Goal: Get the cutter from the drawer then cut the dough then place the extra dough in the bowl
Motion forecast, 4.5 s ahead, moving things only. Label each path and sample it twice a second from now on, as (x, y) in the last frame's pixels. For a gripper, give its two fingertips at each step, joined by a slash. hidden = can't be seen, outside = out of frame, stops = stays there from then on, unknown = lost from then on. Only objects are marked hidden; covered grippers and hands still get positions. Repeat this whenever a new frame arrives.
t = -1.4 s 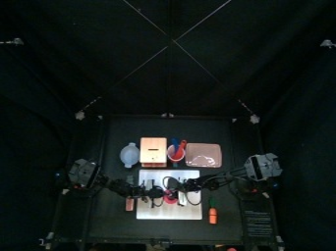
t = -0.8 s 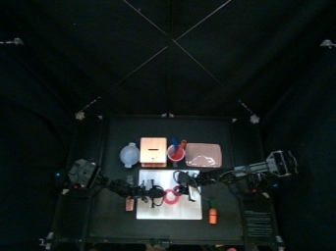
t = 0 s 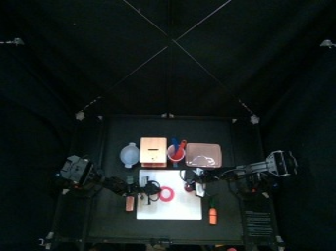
pink dough ring: (166, 194) (166, 194) (166, 194) (166, 194) (166, 194) (164, 192) (149, 151) (142, 152) (136, 153) (130, 154)
robot's left gripper: (161, 187)/(161, 192) (162, 180)/(162, 186) (163, 182)/(162, 193) (164, 183)/(163, 193) (163, 186)/(162, 192) (162, 180)/(161, 185) (137, 145)/(139, 150) (130, 150)/(132, 155) (132, 150)/(134, 155) (132, 145)/(137, 155)
robot's right gripper: (187, 192)/(187, 183) (185, 192)/(185, 181) (184, 192)/(184, 181) (183, 192)/(183, 181) (183, 192)/(183, 181) (183, 191)/(183, 181) (181, 191)/(181, 180) (179, 189)/(179, 178) stops

